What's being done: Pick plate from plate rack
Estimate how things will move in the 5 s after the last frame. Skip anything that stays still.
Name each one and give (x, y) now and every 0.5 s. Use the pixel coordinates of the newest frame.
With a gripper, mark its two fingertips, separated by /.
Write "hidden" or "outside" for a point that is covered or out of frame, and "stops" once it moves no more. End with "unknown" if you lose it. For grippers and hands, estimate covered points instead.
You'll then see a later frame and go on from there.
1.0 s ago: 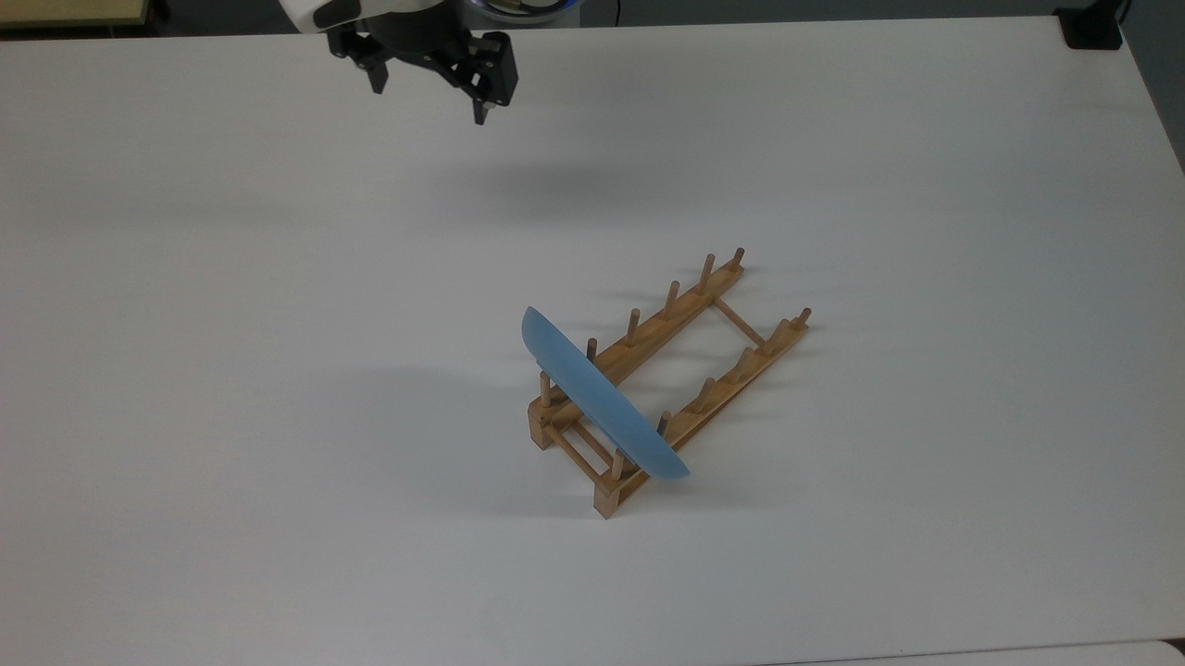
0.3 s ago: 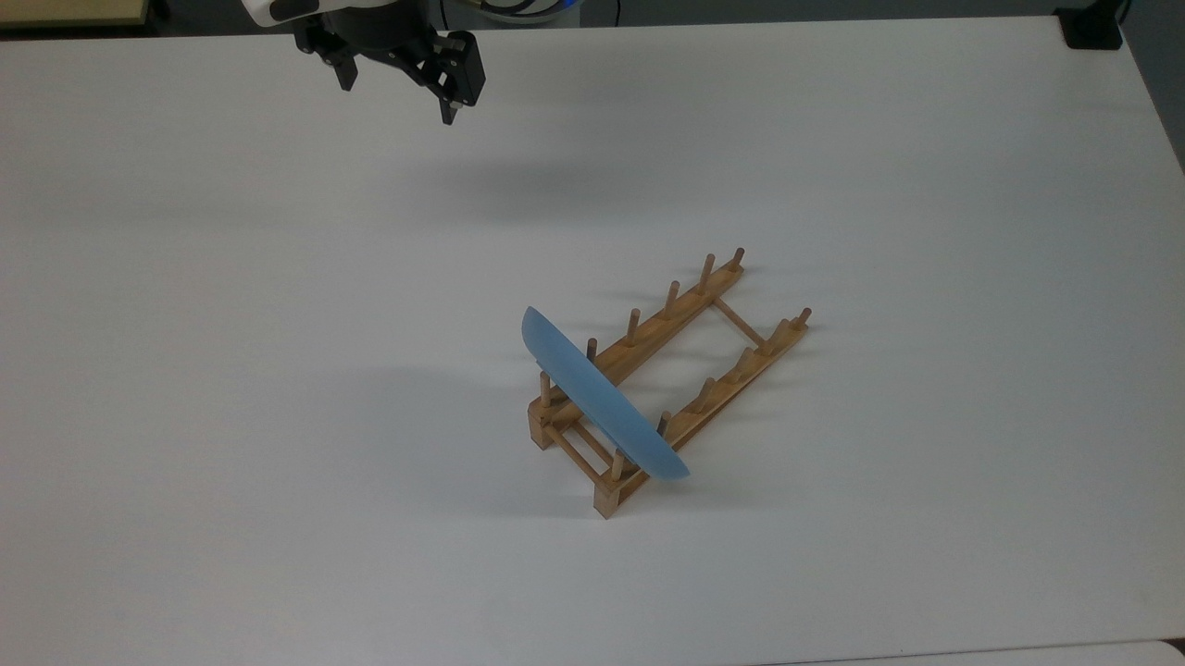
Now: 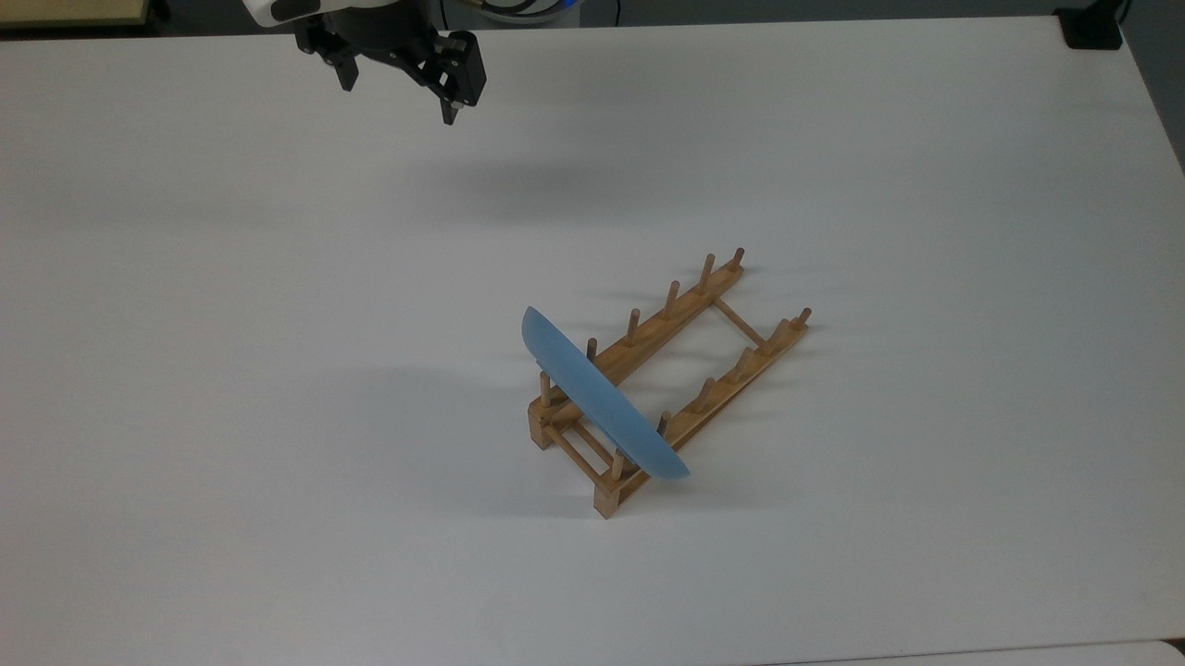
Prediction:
blue plate: (602, 396) (602, 396) (602, 396) (602, 396) (610, 410) (613, 411) (621, 378) (589, 320) (494, 204) (470, 205) (455, 216)
gripper: (357, 85)/(449, 116) (378, 147)/(475, 174) (434, 244)/(537, 261) (509, 346)/(579, 352) (543, 353)/(562, 355) (538, 352)/(548, 353) (524, 307)/(534, 309) (487, 272)/(497, 274) (394, 191)/(401, 190) (379, 216)/(386, 214) (366, 225)/(373, 224)

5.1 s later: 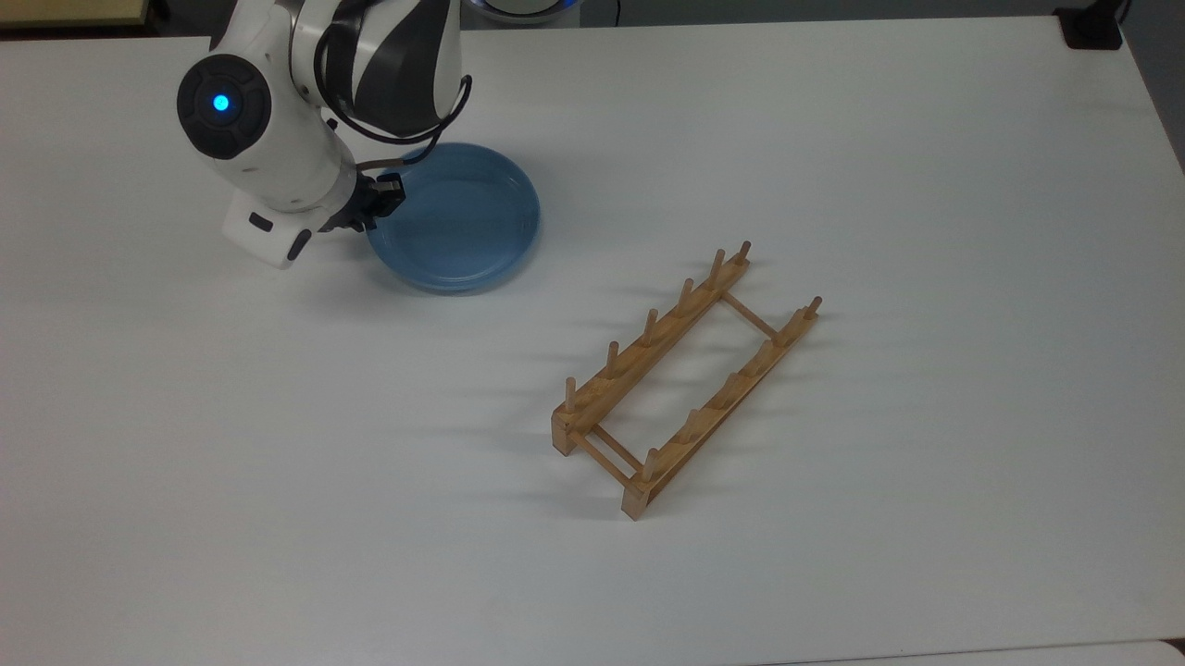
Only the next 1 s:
gripper: (363, 224)/(373, 222) (324, 221)/(390, 209) (321, 119)/(415, 123)

